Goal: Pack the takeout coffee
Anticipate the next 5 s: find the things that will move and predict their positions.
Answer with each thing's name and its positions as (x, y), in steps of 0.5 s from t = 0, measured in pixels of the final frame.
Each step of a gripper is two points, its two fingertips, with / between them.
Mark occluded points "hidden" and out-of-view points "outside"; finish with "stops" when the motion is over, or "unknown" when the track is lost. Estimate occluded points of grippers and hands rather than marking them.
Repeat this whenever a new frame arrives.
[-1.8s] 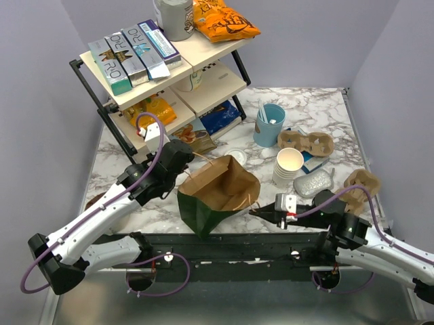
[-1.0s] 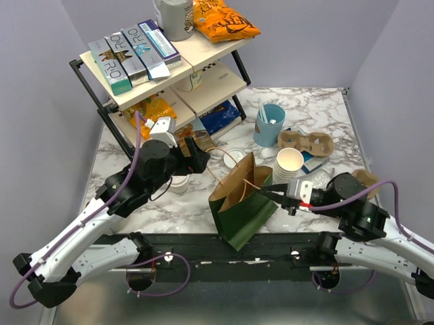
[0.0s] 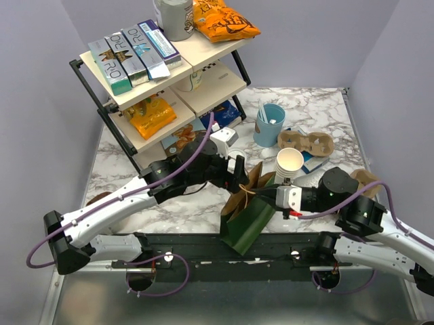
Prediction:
green paper bag: (247, 210) (243, 205) (218, 179) (227, 185) (229, 186) (231, 184) (239, 181) (240, 184) (239, 181) stops
robot's left gripper: (228, 169)/(248, 180) (240, 180)/(240, 180) (223, 161)/(223, 161) (224, 162)/(224, 162) (228, 166)/(228, 166) (227, 165)/(227, 165) (215, 162)/(215, 162) (207, 162)/(207, 162) (214, 162)/(214, 162) (221, 164)/(221, 164) (223, 162)/(223, 162)
robot's right gripper: (248, 191)/(248, 191) (252, 194)/(252, 191) (257, 171)/(273, 158) (258, 169)/(277, 175) (248, 160)/(269, 169) (236, 182)/(250, 186) (262, 189)/(262, 189) (270, 189)/(270, 189) (255, 184)/(260, 182) (259, 175)/(277, 166) (261, 155)/(280, 154)

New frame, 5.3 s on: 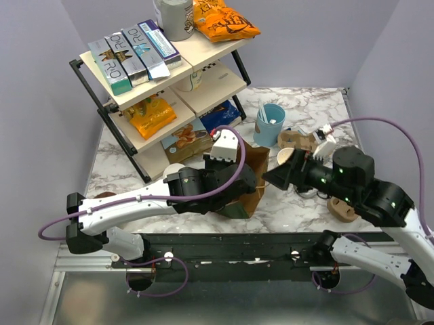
green paper bag: (240, 180) (240, 181) (238, 179) (239, 179) (240, 178) (237, 179) (228, 181) (229, 181) (228, 180) (227, 178) (235, 174)
robot's left gripper: (223, 162)/(223, 162) (223, 162)/(223, 162) (224, 164)/(224, 164) (225, 162)/(225, 162) (225, 162)/(225, 162) (220, 161)/(220, 161) (209, 162)/(209, 162) (208, 162)/(208, 162) (211, 163)/(211, 163) (203, 159)/(203, 159) (197, 152)/(197, 152)
robot's right gripper: (264, 173)/(281, 174) (263, 185)/(273, 189) (262, 176)/(269, 184) (251, 165)/(257, 174) (254, 163)/(258, 168) (256, 169)/(256, 169) (250, 183)/(250, 183) (258, 182)/(258, 182) (255, 181)/(255, 181) (272, 163)/(272, 163) (292, 162)/(292, 162)

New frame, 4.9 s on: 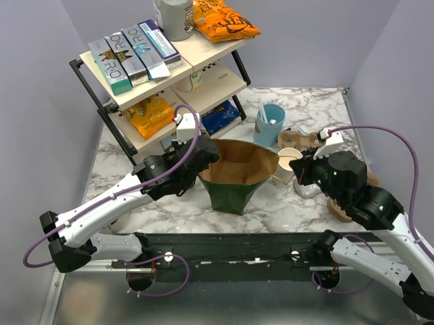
green paper bag: (237, 174) (228, 174) (226, 172) (226, 170) (225, 171) (224, 173) (225, 175) (227, 178) (230, 181) stops
brown pulp cup carrier: (306, 143) (306, 143) (306, 143) (306, 143) (306, 143) (306, 143) (306, 143) (307, 132) (295, 123) (272, 161) (252, 174)
robot's left gripper: (196, 151)/(196, 151) (205, 155)/(205, 155) (211, 150)/(211, 150) (211, 150)/(211, 150) (211, 148)/(211, 148) (210, 154)/(210, 154) (211, 156)/(211, 156) (213, 157)/(213, 157) (218, 161)/(218, 161) stops
robot's right gripper: (292, 161)/(292, 161) (273, 163)/(279, 161) (258, 151)/(278, 142) (285, 125)/(311, 126) (301, 130)/(324, 136) (297, 139)/(316, 141) (299, 143)/(311, 145) (306, 136)/(313, 137) (300, 116)/(306, 116) (269, 157)/(269, 149) (246, 162)/(245, 157)

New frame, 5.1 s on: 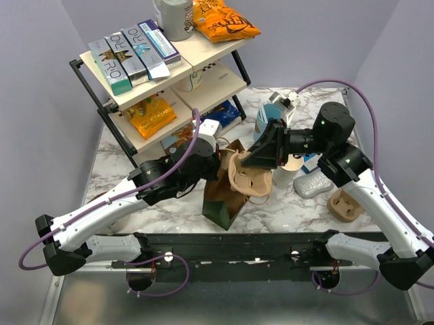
brown pulp cup carrier: (247, 173) (243, 170) (238, 170) (234, 179) (231, 188) (225, 193) (222, 192) (221, 193) (221, 190) (223, 193) (229, 194)
robot's left gripper: (220, 162)/(220, 162) (219, 163)/(219, 163) (217, 164)/(217, 164) (218, 166)/(218, 166) (218, 166)/(218, 166) (218, 165)/(218, 165) (218, 165)/(218, 165) (217, 163)/(217, 163) (216, 159)/(216, 159) (218, 164)/(218, 164) (211, 169)/(223, 175)
robot's right gripper: (242, 162)/(241, 158) (238, 162)/(239, 160) (237, 160)/(240, 158) (233, 171)/(236, 168) (230, 178)/(234, 174) (223, 188)/(232, 175) (223, 185)/(236, 168) (241, 154)/(263, 145) (246, 167)/(265, 166) (255, 168)/(256, 168) (254, 166)/(255, 165)

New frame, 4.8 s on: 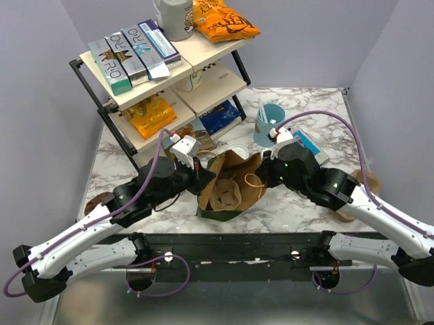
green paper bag: (230, 186) (241, 185) (260, 199) (257, 202) (249, 203) (244, 201) (242, 198) (240, 183) (239, 177) (237, 180) (237, 184)
brown pulp cup carrier: (225, 194) (238, 194) (262, 203) (264, 199) (255, 203) (248, 204) (247, 199) (243, 187) (239, 182) (239, 184) (239, 186)
robot's left gripper: (215, 173)/(215, 173) (203, 159)/(223, 172) (188, 155)/(208, 168) (195, 153)/(217, 165) (198, 156)/(220, 169) (210, 162)/(232, 173) (217, 169)/(227, 174) (213, 163)/(213, 163) (211, 167)/(211, 167) (210, 177)/(210, 177) (212, 182)/(212, 182)
robot's right gripper: (256, 171)/(257, 171) (252, 163)/(253, 163) (256, 168)/(257, 167) (241, 176)/(242, 175) (238, 174)/(239, 172) (240, 164)/(242, 163) (236, 162)/(238, 160) (234, 156)/(257, 139) (256, 174)/(283, 168) (270, 190)/(274, 190) (247, 187)/(268, 176)

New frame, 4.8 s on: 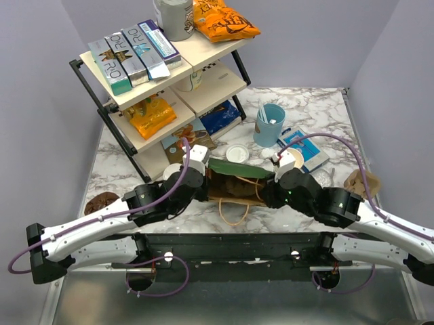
green paper bag: (237, 183) (237, 184) (238, 186) (242, 189) (243, 189) (240, 193) (238, 183) (236, 181) (236, 186) (241, 188) (241, 183)
robot's left gripper: (211, 181)/(211, 181) (208, 183)/(208, 183) (209, 186)/(209, 186) (210, 190)/(210, 190) (199, 193)/(220, 201) (199, 183)/(222, 193) (212, 174)/(234, 191) (219, 176)/(226, 182) (196, 160)/(221, 175) (174, 156)/(199, 162) (176, 162)/(201, 167)
robot's right gripper: (259, 192)/(265, 190) (258, 177)/(281, 169) (268, 182)/(290, 181) (271, 198)/(275, 197) (272, 204)/(272, 204) (269, 199)/(269, 199) (269, 188)/(269, 188) (265, 185)/(265, 185) (264, 186)/(264, 186) (253, 182)/(271, 188) (272, 168)/(288, 161)

